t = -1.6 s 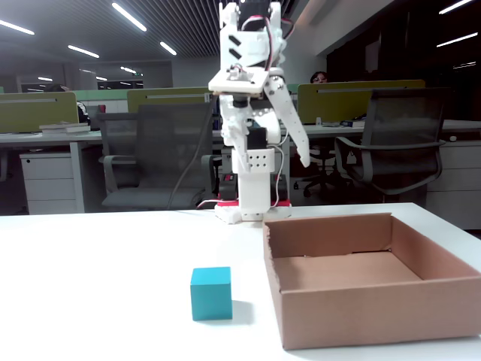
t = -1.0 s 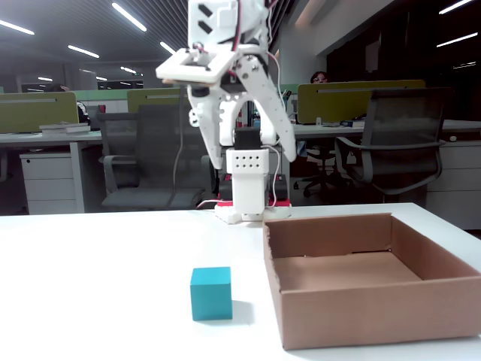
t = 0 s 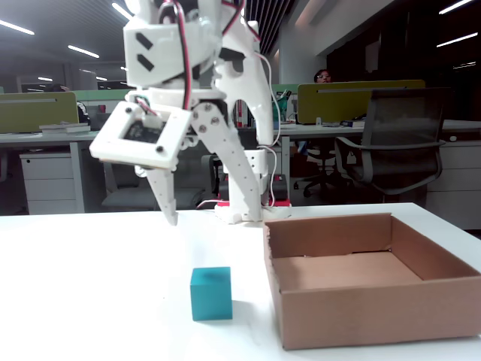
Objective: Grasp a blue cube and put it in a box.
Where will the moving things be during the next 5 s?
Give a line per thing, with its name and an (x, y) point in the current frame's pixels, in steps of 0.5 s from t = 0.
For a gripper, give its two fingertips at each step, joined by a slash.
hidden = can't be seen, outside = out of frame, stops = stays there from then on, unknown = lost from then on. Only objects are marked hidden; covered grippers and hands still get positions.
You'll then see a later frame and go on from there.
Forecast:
blue cube: (211, 294) (211, 294) (211, 294) (210, 294) (205, 294) (201, 294) (258, 252) (314, 210) (359, 188) (355, 243) (348, 261)
white robot gripper: (174, 224)/(256, 218) (177, 249)/(250, 246) (180, 274)/(244, 273) (182, 294)/(238, 296) (180, 293)/(232, 296) (179, 292)/(227, 297) (235, 252)/(283, 254) (291, 211)/(340, 211) (335, 191)/(384, 188) (332, 244)/(378, 243) (327, 264)/(371, 263)

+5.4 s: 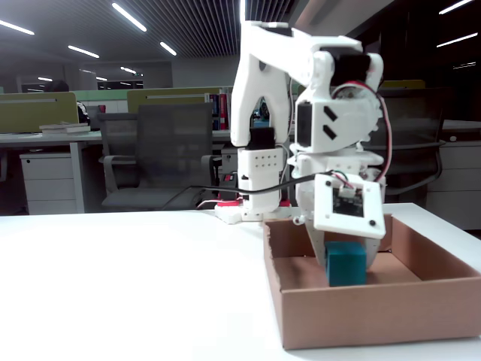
white robot gripper: (324, 269)/(368, 268) (323, 272)/(367, 272) (317, 257)/(364, 256) (302, 216)/(357, 212) (286, 175)/(349, 168) (253, 146)/(296, 140) (243, 154)/(276, 150) (250, 183)/(283, 179) (263, 210)/(297, 209) (273, 221)/(307, 220) (277, 221)/(314, 220)

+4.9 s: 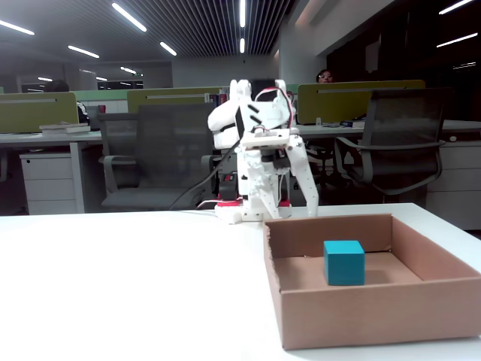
white robot gripper: (277, 221)/(313, 220) (277, 222)/(319, 219) (277, 222)/(324, 219) stops

